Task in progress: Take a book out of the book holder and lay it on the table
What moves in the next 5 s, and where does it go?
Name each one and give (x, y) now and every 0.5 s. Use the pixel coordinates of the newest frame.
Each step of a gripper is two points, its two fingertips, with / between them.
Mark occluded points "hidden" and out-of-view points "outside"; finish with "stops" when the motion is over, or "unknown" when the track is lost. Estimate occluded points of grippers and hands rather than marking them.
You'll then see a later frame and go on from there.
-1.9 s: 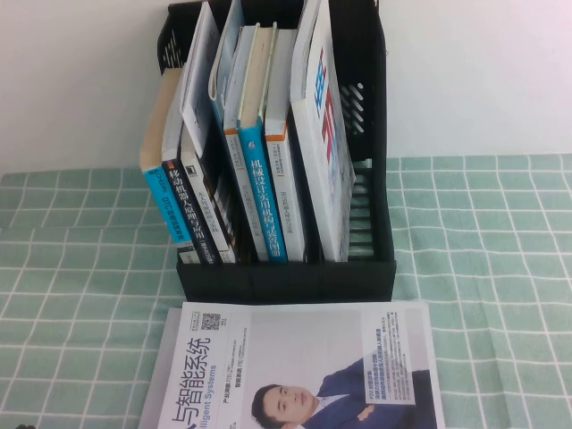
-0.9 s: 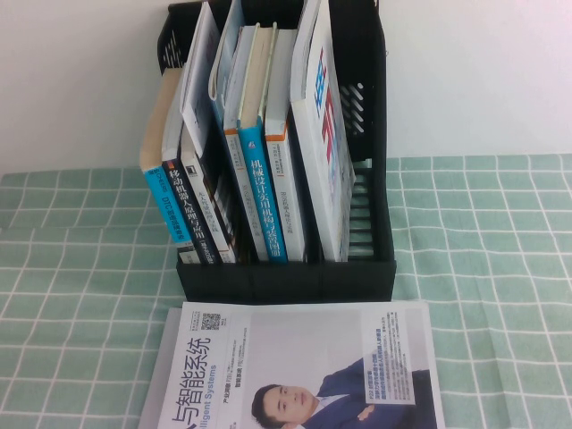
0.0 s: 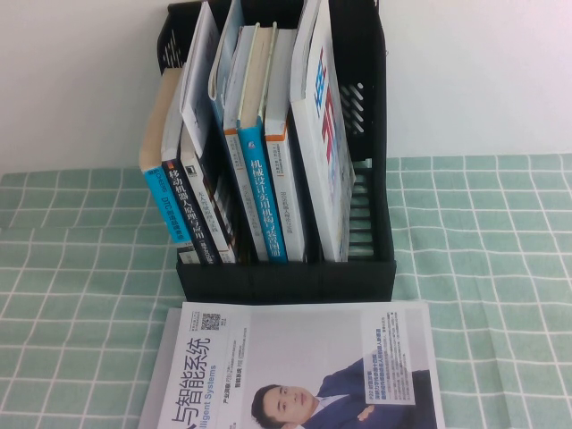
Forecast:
white and blue catalogue book: (324, 132) (324, 132) (324, 132) (324, 132) (324, 132) (324, 132) (324, 132) (324, 132) (324, 132) (328, 131) (338, 131)
robot's left gripper: outside outside (69, 97)/(69, 97) (211, 98)/(211, 98) (295, 130)/(295, 130) (285, 135)/(285, 135) (283, 133)/(283, 133) (290, 112)/(290, 112) (331, 118)/(331, 118) (333, 122)/(333, 122) (339, 137)/(339, 137)
robot's right gripper: outside outside outside outside outside (473, 124)/(473, 124) (365, 184)/(367, 183) (321, 193)/(352, 169) (306, 201)/(336, 178) (316, 184)/(348, 166) (333, 157)/(344, 151)

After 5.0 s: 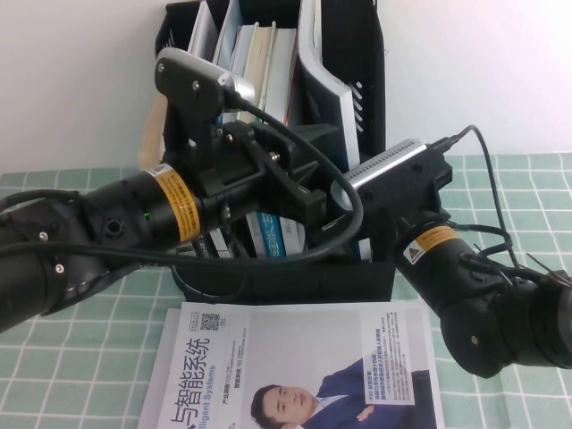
white and blue catalogue book: (338, 131) (360, 96) (354, 105) (293, 264) (306, 320) (286, 242) (288, 247) (306, 258) (317, 267) (302, 269) (303, 328)
robot's left gripper: (339, 137)/(339, 137) (251, 49)/(251, 49) outside outside outside outside outside outside stops
robot's right gripper: (333, 157)/(344, 151) (394, 10)/outside (413, 2)/outside (319, 230)/(323, 206) (270, 277)/(270, 259) (245, 204)/(246, 188) (245, 206)/(245, 190) (270, 222)/(269, 206) (282, 236)/(282, 221) (265, 237)/(264, 222) (253, 252)/(253, 222)

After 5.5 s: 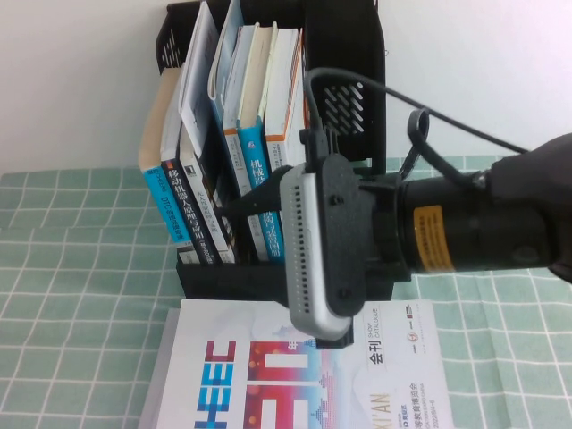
robot's left gripper: outside outside outside outside (15, 314)/(16, 314) (16, 314)/(16, 314) outside outside outside stops
robot's right gripper: (222, 275)/(219, 215) outside outside outside outside outside outside outside outside outside outside

